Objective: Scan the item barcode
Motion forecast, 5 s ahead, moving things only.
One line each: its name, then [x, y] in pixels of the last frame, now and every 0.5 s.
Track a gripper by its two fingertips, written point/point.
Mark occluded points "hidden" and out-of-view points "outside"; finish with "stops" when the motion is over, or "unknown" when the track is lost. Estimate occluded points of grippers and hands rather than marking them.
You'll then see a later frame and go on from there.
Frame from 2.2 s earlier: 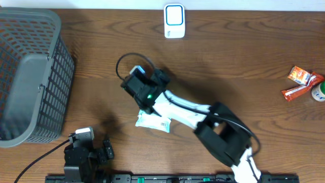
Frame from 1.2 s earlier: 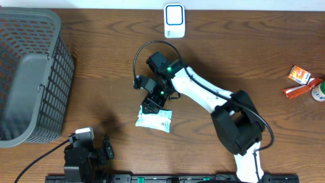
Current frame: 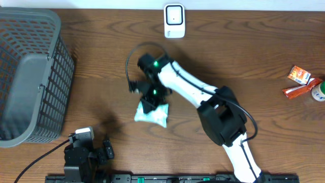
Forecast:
light blue wipes packet: [151, 113] [146, 83] [161, 63] [171, 48] hidden hidden [157, 12] [185, 20] [249, 43] [297, 78] [292, 84]
robot's right gripper: [146, 113]/[146, 112] [141, 76]/[142, 76] [149, 65]/[149, 65] [172, 11]/[173, 11] outside outside [156, 1]/[156, 1] [176, 15]/[176, 15] [264, 32]/[264, 32] [298, 75]/[300, 76] [284, 72]/[305, 84]

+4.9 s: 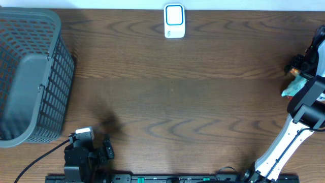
light blue wipes packet: [296, 85] [284, 82] stops
robot's right gripper: [286, 73]/[307, 84] [302, 21]/outside [294, 57]/outside outside outside outside outside outside [278, 89]/[311, 97] [260, 92]/[283, 102] [250, 102]/[269, 114]

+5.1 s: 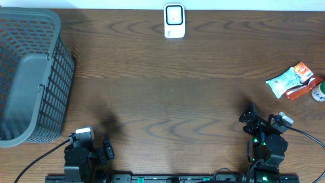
robot's left gripper: [81, 139]/[107, 136] [81, 139]/[107, 136] [81, 139]/[107, 136] [81, 139]/[107, 136] [81, 139]/[107, 136] [81, 139]/[107, 136] [73, 112]/[101, 109] [79, 101]/[106, 100] [84, 103]/[110, 105] stops
robot's right gripper: [250, 102]/[269, 114] [251, 102]/[269, 113] [253, 99]/[272, 108] [238, 102]/[266, 104] stops

